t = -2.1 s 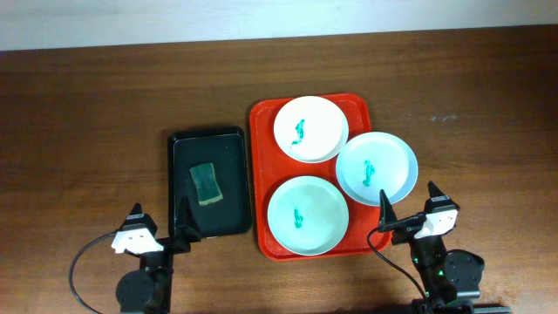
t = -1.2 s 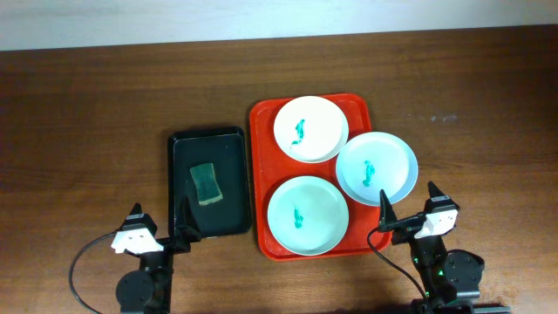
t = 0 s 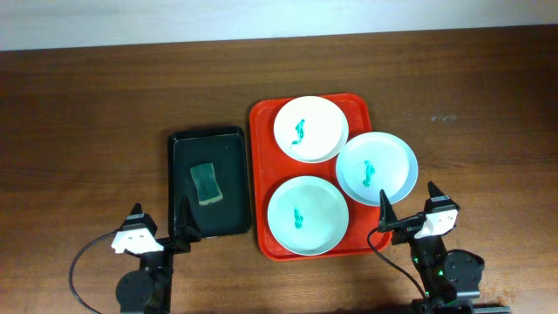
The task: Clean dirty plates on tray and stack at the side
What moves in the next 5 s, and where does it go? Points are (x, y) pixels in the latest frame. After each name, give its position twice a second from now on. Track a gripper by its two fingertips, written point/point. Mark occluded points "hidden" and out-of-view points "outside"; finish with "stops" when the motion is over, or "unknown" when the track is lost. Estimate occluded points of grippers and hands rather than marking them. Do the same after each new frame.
robot's left gripper: (139, 205)/(183, 197) (139, 205)/(183, 197) (145, 201)/(189, 197) (147, 192)/(192, 192) (148, 171)/(194, 161) (193, 192)/(215, 187) (204, 194)/(206, 194) (190, 178)/(204, 174) (187, 167)/(213, 162) (196, 195)/(211, 192) (201, 182)/(201, 182)
robot's right gripper: (384, 191)/(428, 183) (384, 191)/(428, 183) (383, 191)/(427, 183) (372, 203)/(415, 184) (373, 189)/(415, 177) (351, 213)/(375, 211) (342, 218)/(368, 219) (343, 208)/(368, 210) (343, 206)/(369, 209) (350, 220)/(373, 225) (349, 212)/(368, 215)

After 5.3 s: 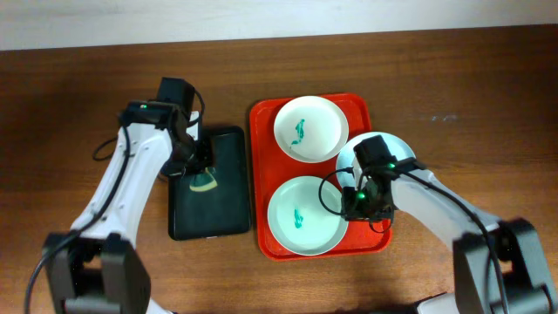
green sponge: (202, 178) (259, 181) (299, 212) (280, 207) (308, 209) (287, 203) (257, 180) (224, 184) (213, 184) stops
pale green plate: (308, 215) (306, 208) (306, 208) (306, 205) (307, 204) (305, 205) (305, 206) (305, 206) (312, 205) (275, 171) (232, 159)
robot's left gripper: (203, 168)/(203, 168) (261, 165)/(261, 165) (306, 207)/(306, 207) (278, 199)/(278, 199) (319, 200)/(319, 200) (289, 204)/(289, 204) (278, 166)/(278, 166) (214, 177)/(214, 177) (182, 169)/(216, 162) (102, 186)/(150, 162) (102, 186)/(150, 162)
robot's right gripper: (344, 215)/(355, 215) (344, 211)/(345, 211) (344, 211)/(345, 211) (344, 211)/(344, 211) (345, 211)/(345, 211) (343, 211)/(344, 211) (344, 212)/(344, 212) (344, 212)/(344, 212) (348, 213)/(348, 214) (318, 160)/(318, 160) (268, 142)/(268, 142)

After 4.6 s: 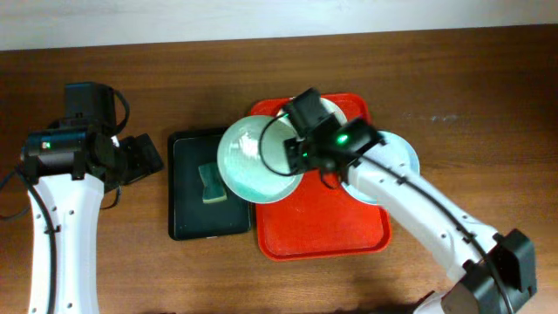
pale green plate: (262, 159) (221, 159) (214, 154) (212, 154) (212, 154) (212, 154) (217, 157) (304, 126) (415, 135) (465, 172) (455, 180)
robot's right gripper: (301, 150)/(301, 150) (263, 144)/(263, 144) (253, 147)/(253, 147) (252, 148)/(252, 148) (252, 148)/(252, 148) (252, 148)/(252, 148) (252, 149)/(252, 149) (317, 128)/(317, 128) (514, 166)/(514, 167) (479, 205)/(486, 216) (412, 165)/(441, 175)

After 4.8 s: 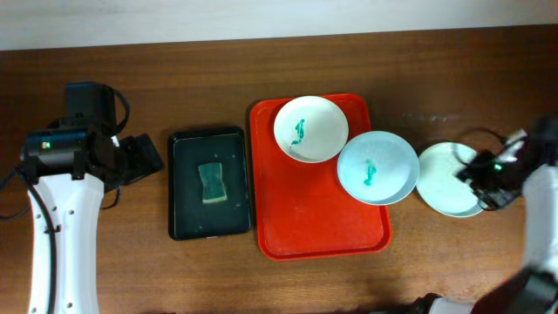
green sponge: (212, 182) (212, 182) (212, 182) (212, 182) (212, 182) (212, 182) (213, 188) (214, 186) (212, 185) (209, 193) (209, 185)
light blue plate: (378, 167) (378, 167) (359, 181) (340, 191) (321, 199) (314, 201) stops
robot's left gripper: (102, 186)/(150, 162) (102, 186)/(150, 162) (102, 186)/(150, 162) (102, 186)/(150, 162) (102, 176)/(149, 152) (153, 174)/(197, 156) (211, 192)/(222, 191) (201, 179)/(224, 176) (210, 176)/(210, 176) (202, 190)/(219, 188) (210, 193)/(210, 193)
robot's right gripper: (457, 176)/(473, 191) (407, 166)/(431, 172) (411, 191)/(411, 191) (359, 200)/(359, 200) (346, 169)/(363, 171) (353, 170)/(370, 169) (353, 170)/(371, 170) (353, 171)/(371, 170) (354, 171)/(371, 170) (354, 172)/(372, 171) (353, 189)/(369, 190)

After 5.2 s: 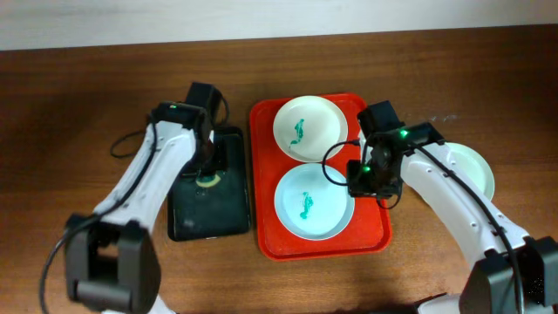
green sponge: (208, 177) (246, 169) (293, 195) (301, 203) (296, 196) (303, 215) (277, 196) (251, 177) (209, 168) (207, 175) (204, 183)
light blue plate: (314, 201) (314, 201) (315, 201) (314, 201) (311, 198) (312, 201) (312, 199) (311, 198) (296, 191) (271, 181) (246, 170)
robot's left gripper: (208, 171)/(208, 171) (243, 162)/(243, 162) (312, 195)/(312, 195) (302, 201)/(302, 201) (302, 194)/(302, 194) (305, 213)/(305, 213) (278, 193)/(278, 193) (249, 170)/(249, 170) (200, 187)/(200, 187) (151, 174)/(195, 158) (124, 184)/(170, 162)
robot's right gripper: (350, 191)/(364, 192) (350, 192)/(363, 195) (352, 199)/(352, 199) (352, 200)/(352, 200) (350, 201)/(350, 201) (350, 201)/(350, 201) (348, 202)/(348, 202) (349, 203)/(350, 203) (350, 203)/(350, 203) (361, 201)/(361, 201) (297, 159)/(297, 159)

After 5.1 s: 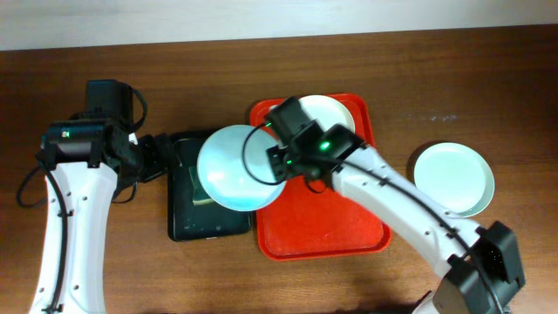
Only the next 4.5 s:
light blue plate: (242, 167) (232, 163) (223, 158) (222, 157) (222, 157) (233, 157) (349, 145) (455, 153) (456, 181) (454, 178)
robot's right gripper: (282, 156)/(282, 156) (267, 149)/(267, 149) (264, 149)/(264, 149) (264, 149)/(264, 149) (264, 149)/(264, 149) (273, 154)/(273, 154) (374, 128)/(374, 128) (506, 198)/(506, 198) (462, 191)/(471, 202) (351, 135)/(375, 134)

